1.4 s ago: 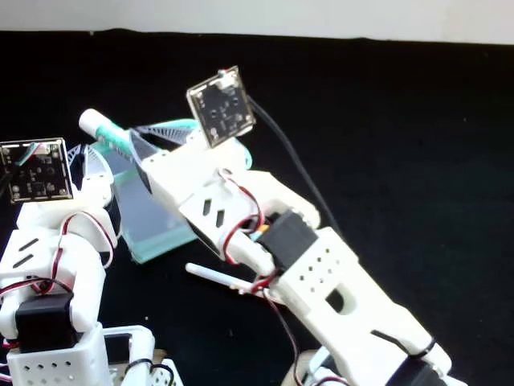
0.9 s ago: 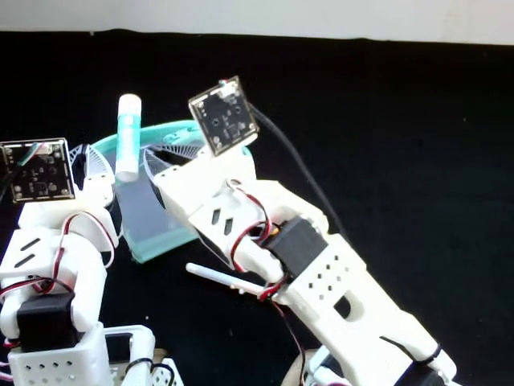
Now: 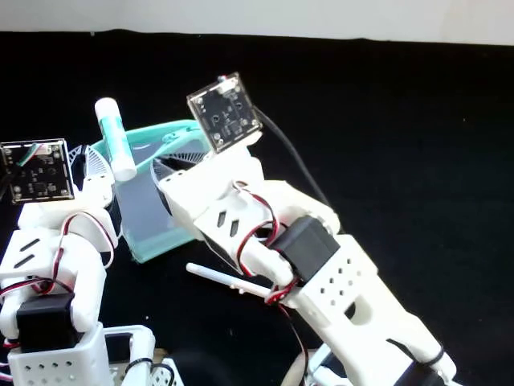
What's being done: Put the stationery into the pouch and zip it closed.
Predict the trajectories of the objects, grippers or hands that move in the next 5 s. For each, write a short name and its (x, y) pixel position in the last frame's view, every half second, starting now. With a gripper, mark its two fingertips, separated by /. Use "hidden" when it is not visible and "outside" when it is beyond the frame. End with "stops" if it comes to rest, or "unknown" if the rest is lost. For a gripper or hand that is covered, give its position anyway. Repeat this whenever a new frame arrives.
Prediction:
translucent pouch with mint trim: (155, 187) (155, 187) (155, 187) (155, 187) (155, 187) (142, 182) (139, 181) stops
white and green glue stick: (116, 139) (114, 134) (113, 130) (119, 147) (128, 174) (129, 179) stops
left gripper: (81, 146)/(88, 146) (81, 146)/(88, 146) (81, 146)/(88, 146) (81, 146)/(89, 146) (80, 149)/(87, 149) (51, 156)/(58, 156) (43, 157)/(50, 157) (35, 158)/(42, 158) stops
right gripper: (151, 161)/(156, 156) (140, 163)/(144, 158) (129, 166)/(133, 161) (149, 168)/(153, 163) (194, 183)/(199, 178) (259, 252)/(265, 246) (254, 274)/(262, 260) (249, 297)/(259, 274) (236, 293)/(245, 266) (231, 285)/(238, 269) (235, 269)/(240, 260)

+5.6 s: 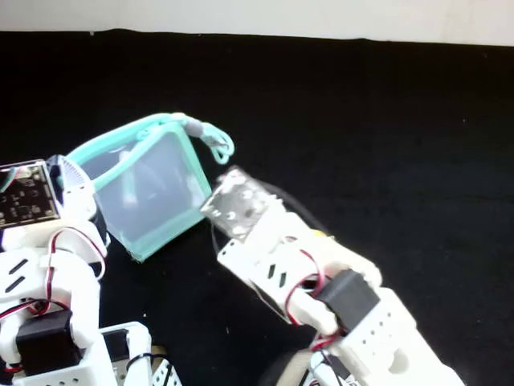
white pen: hidden (292, 338) (292, 338) (292, 338) (292, 338) (292, 338) (289, 308) (275, 233) (241, 156) (194, 135) (147, 113)
right gripper: (212, 224)/(219, 217) (216, 191)/(223, 186) (263, 265)/(273, 258) (282, 303)/(303, 293) (284, 311)/(306, 301) (285, 305)/(299, 300) (279, 272)/(290, 268) (263, 195)/(279, 189) (228, 117)/(251, 109) (177, 94)/(199, 85) (125, 72)/(147, 60)

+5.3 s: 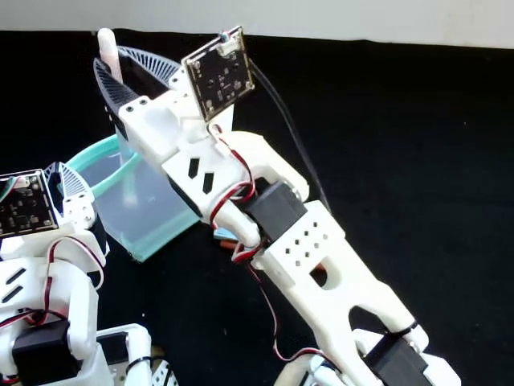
white pen: (119, 101) (135, 140) (152, 179) (165, 210) stops
red and black marker: (275, 255) (275, 255) (275, 255) (275, 255) (275, 255) hidden hidden hidden (263, 228) (254, 203) (235, 158)
right gripper: (95, 59)/(116, 46) (159, 82)/(185, 71) (224, 105)/(254, 97) (274, 143)/(306, 135) (267, 243)/(289, 225) (266, 267)/(284, 247) (267, 262)/(279, 246) (267, 257)/(275, 246) (259, 238)/(266, 230) (242, 201)/(253, 194) (221, 152)/(236, 146)

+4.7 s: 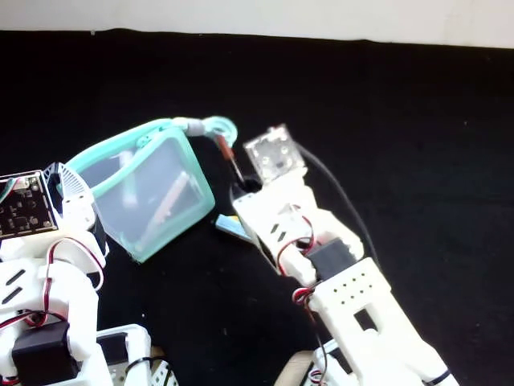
red and black marker: (247, 187) (227, 138) (198, 95) (134, 77) (101, 78) (112, 108) (120, 131) hidden (161, 208) stops
left gripper: (53, 163)/(60, 163) (53, 164)/(60, 164) (54, 164)/(61, 164) (59, 162)/(66, 162) (63, 160)/(70, 160) (62, 159)/(69, 159) (61, 159)/(68, 159) (59, 159)/(66, 159) (59, 159)/(66, 159) (59, 159)/(66, 159) (61, 152)/(68, 152)
right gripper: (234, 183)/(247, 178) (212, 132)/(228, 125) (181, 87)/(200, 81) (118, 74)/(138, 66) (85, 77)/(105, 69) (97, 104)/(115, 96) (107, 126)/(131, 115) (127, 121)/(179, 96) (209, 76)/(265, 64) (241, 120)/(286, 105) (249, 198)/(282, 181)

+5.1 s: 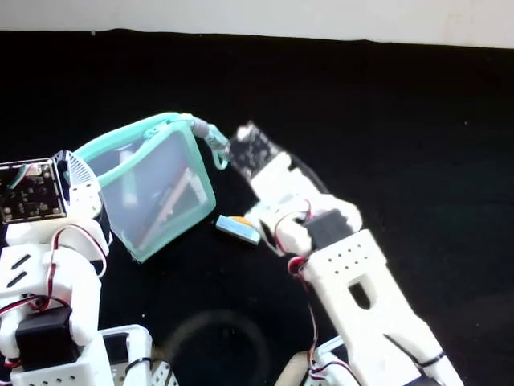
translucent pouch with mint trim: (147, 183) (142, 181) (137, 180) stops
left gripper: (61, 150)/(68, 150) (50, 152)/(57, 152) (39, 154)/(47, 154) stops
right gripper: (251, 215)/(281, 197) (242, 229)/(267, 210) (234, 243)/(254, 224) (230, 239)/(249, 220) (230, 242)/(247, 224) (230, 242)/(245, 225) (229, 241)/(243, 225) (229, 240)/(242, 225) (227, 251)/(240, 237) (226, 252)/(239, 239) (225, 254)/(239, 241)

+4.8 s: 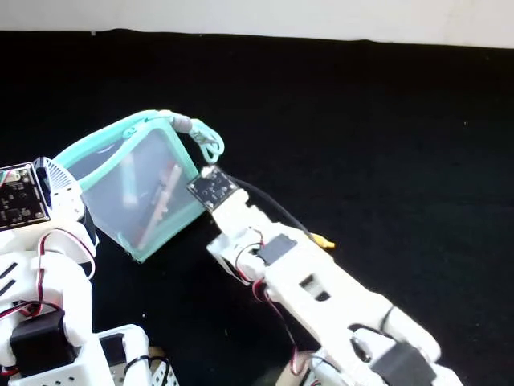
light blue eraser: hidden hidden hidden hidden (218, 179) (178, 133) (143, 116) (120, 121) (101, 125) hidden (148, 228)
left gripper: (38, 158)/(45, 158) (38, 158)/(45, 158) (38, 158)/(45, 158) (38, 158)/(45, 158) (38, 158)/(45, 158) (38, 158)/(45, 158) (41, 157)/(48, 157) (49, 156)/(56, 156) (56, 154)/(63, 154) stops
right gripper: (225, 249)/(239, 237) (225, 261)/(238, 247) (227, 267)/(238, 252) (228, 238)/(242, 225) (198, 173)/(216, 161) (151, 122)/(173, 110) (115, 104)/(138, 92) (92, 108)/(115, 98) (76, 114)/(102, 102) (86, 127)/(131, 103) (158, 97)/(212, 79)

